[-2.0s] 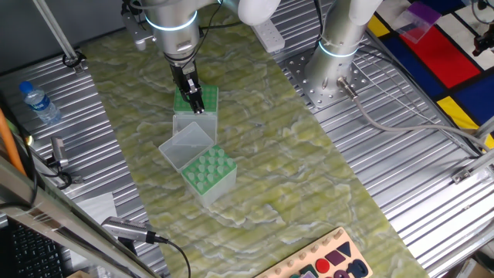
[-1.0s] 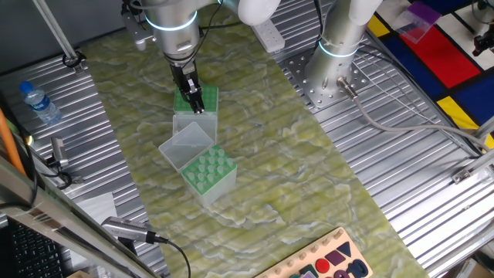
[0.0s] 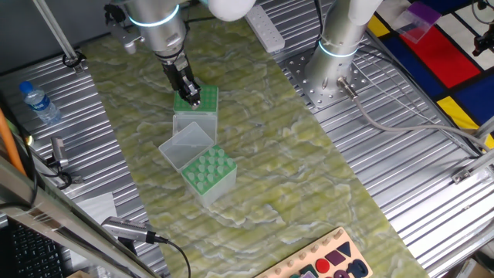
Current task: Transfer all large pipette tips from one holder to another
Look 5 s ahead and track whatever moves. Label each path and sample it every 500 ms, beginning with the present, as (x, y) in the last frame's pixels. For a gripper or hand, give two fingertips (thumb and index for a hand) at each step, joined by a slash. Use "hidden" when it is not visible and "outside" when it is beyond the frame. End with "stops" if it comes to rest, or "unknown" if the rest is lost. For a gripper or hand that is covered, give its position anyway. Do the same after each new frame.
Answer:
white tip box: hidden hidden hidden hidden hidden hidden hidden hidden hidden (415, 266) (406, 261)
clear box with blue tips: hidden hidden hidden hidden hidden hidden hidden hidden hidden (465, 255) (452, 248)
gripper: (196, 108)/(186, 96) (192, 104)/(190, 102) (183, 123)/(183, 123) (172, 138)/(172, 138) (173, 137)/(173, 137) (173, 137)/(173, 137) (173, 138)/(173, 138) (177, 148)/(177, 148) (180, 166)/(177, 160) (184, 172)/(181, 166) (184, 173)/(181, 167)

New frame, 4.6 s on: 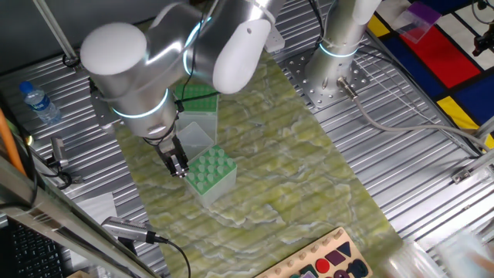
large clear pipette tip: (195, 182) (195, 182) (195, 182) (195, 182) (195, 182) (195, 182) (195, 183) (195, 182) (193, 179) (188, 172) (183, 164)
white tip box: (415, 266) (404, 260) (393, 253) (384, 247) stops
clear box with blue tips: (465, 255) (448, 246) (432, 238) (419, 231) stops
purple tip box with clear lid: (417, 22) (417, 22) (417, 22) (417, 22) (417, 22) (417, 22) (416, 22) (433, 18) (474, 11) (487, 11) (489, 6)
human hand: (466, 272)/(471, 255) outside outside outside outside outside outside (448, 23)/(435, 19) outside outside outside
gripper: (184, 172)/(181, 166) (184, 173)/(181, 167) (184, 173)/(180, 167) (187, 179)/(184, 173) (189, 181)/(187, 175) (193, 179)/(191, 173) (192, 177)/(191, 174) (191, 175)/(190, 172) (190, 171)/(188, 168) (185, 162)/(183, 159) (178, 156)/(177, 153)

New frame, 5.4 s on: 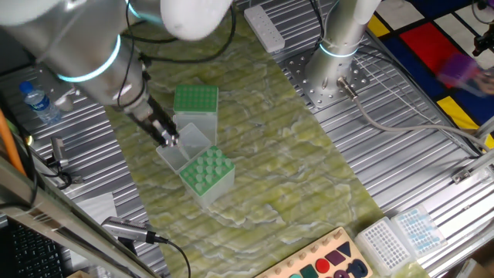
large clear pipette tip: (182, 151) (177, 118) (178, 96) (179, 96) (180, 96) (178, 97) (184, 90) (198, 79) (204, 74) (206, 73) (209, 73)
purple tip box with clear lid: (464, 74) (445, 65) (444, 63) (443, 56) (442, 48) (458, 33) (435, 46) (435, 75) stops
human hand: (479, 89)/(470, 76) outside outside outside (458, 37)/(434, 29) (472, 17)/(442, 11) (455, 34)/(426, 28) (454, 63)/(431, 59) outside outside (471, 44)/(459, 42)
gripper: (176, 142)/(174, 140) (170, 110)/(168, 108) (173, 85)/(171, 83) (176, 84)/(173, 82) (175, 84)/(172, 83) (173, 85)/(171, 83) (178, 78)/(176, 76) (194, 67)/(191, 65) (199, 61)/(197, 59) (203, 61)/(201, 59) (206, 60)/(203, 58)

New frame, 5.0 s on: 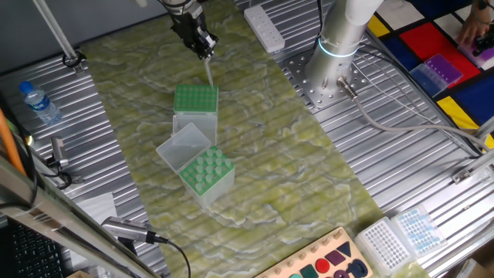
large clear pipette tip: (209, 73) (210, 73) (212, 83) (215, 97) stops
purple tip box with clear lid: (436, 75) (436, 75) (436, 75) (439, 74) (445, 73) (445, 73) (445, 73) (448, 76) stops
purple tip box: (479, 51) (479, 51) (479, 51) (479, 51) (479, 51) (479, 53) (484, 59) stops
human hand: (471, 44)/(459, 42) (468, 40)/(452, 40) (448, 59)/(428, 61) (452, 55)/(433, 63) (458, 54)/(437, 56) (472, 44)/(459, 47) (461, 41)/(442, 43) (461, 56)/(450, 59) outside outside outside
gripper: (206, 60)/(203, 58) (207, 62)/(204, 60) (207, 64)/(204, 62) (210, 74)/(196, 66) (203, 110)/(185, 96) (195, 148)/(180, 134) (192, 163)/(176, 148) (191, 159)/(178, 151) (199, 169)/(180, 160) (204, 185)/(186, 173) (205, 194)/(188, 180)

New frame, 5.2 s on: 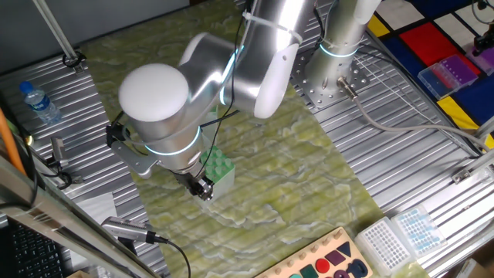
large clear pipette tip: (202, 193) (202, 193) (203, 193) (205, 193) (206, 189) (204, 184) (197, 182) (192, 178) (189, 170) (184, 143) (183, 114)
gripper: (205, 195)/(190, 182) (203, 193)/(192, 184) (203, 191)/(195, 184) (200, 188)/(197, 185) (199, 181)/(196, 179) (194, 176)/(191, 174) (189, 174)/(186, 172) (183, 166)/(180, 163) (180, 155)/(177, 153) (173, 126)/(170, 124) (179, 95)/(176, 93)

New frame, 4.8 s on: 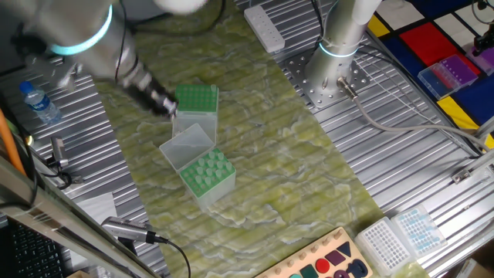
large clear pipette tip: (181, 126) (188, 100) (194, 95) (194, 92) (195, 90) (196, 87) (202, 84) (207, 81) (209, 81) (209, 84) (210, 85)
gripper: (173, 118)/(169, 116) (180, 89)/(177, 88) (187, 84)/(184, 82) (184, 86)/(181, 84) (185, 86)/(183, 84) (190, 76)/(188, 74) (200, 67)/(198, 66) (202, 68)/(200, 66) (204, 69)/(202, 67) (205, 71)/(202, 69) (206, 73)/(203, 71)

